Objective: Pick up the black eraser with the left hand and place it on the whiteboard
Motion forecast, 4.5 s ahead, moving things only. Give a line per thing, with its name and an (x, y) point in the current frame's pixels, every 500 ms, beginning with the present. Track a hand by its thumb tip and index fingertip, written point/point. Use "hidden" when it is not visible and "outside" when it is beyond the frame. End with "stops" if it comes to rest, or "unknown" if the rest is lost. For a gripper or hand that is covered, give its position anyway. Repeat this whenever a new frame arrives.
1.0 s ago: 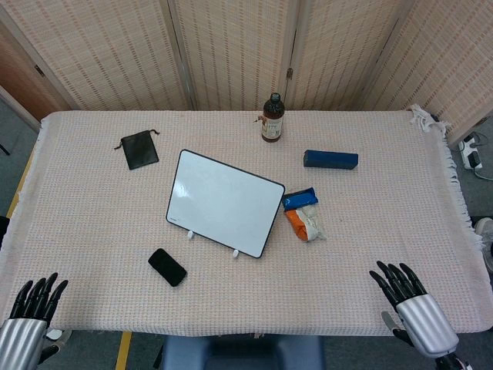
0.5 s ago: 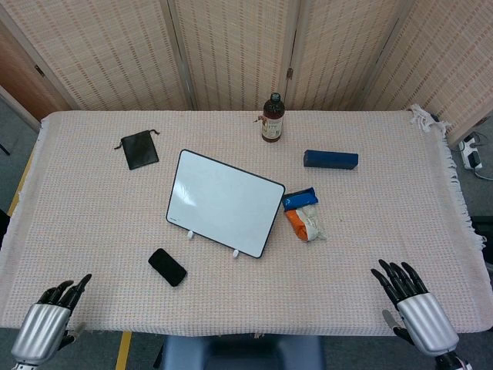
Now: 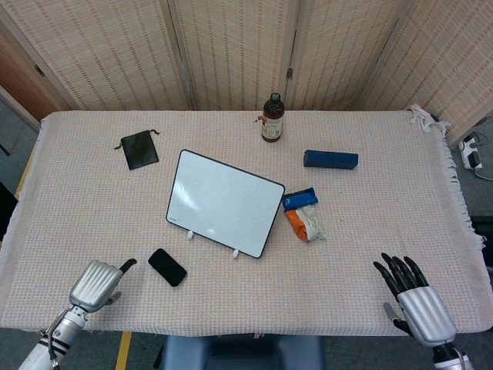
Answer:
black eraser: (167, 267) (167, 267) (167, 267) (166, 271) (177, 249) (205, 221) (215, 208) (219, 202) stops
left robot hand: (112, 301)/(136, 261) (136, 289)/(161, 255) (156, 276)/(175, 253) (162, 274)/(176, 256) (166, 261)/(181, 235) (194, 240)/(206, 208) (209, 224)/(218, 191) (210, 223)/(223, 178) (181, 238)/(191, 190) (93, 288)/(102, 227)
right robot hand: (394, 322)/(374, 262) (394, 312)/(378, 254) (398, 308)/(382, 251) (400, 307)/(385, 248) (400, 308)/(384, 249) (405, 306)/(391, 247) (415, 304)/(405, 243) (417, 304)/(407, 243) (413, 308)/(401, 247) (402, 313)/(386, 254)

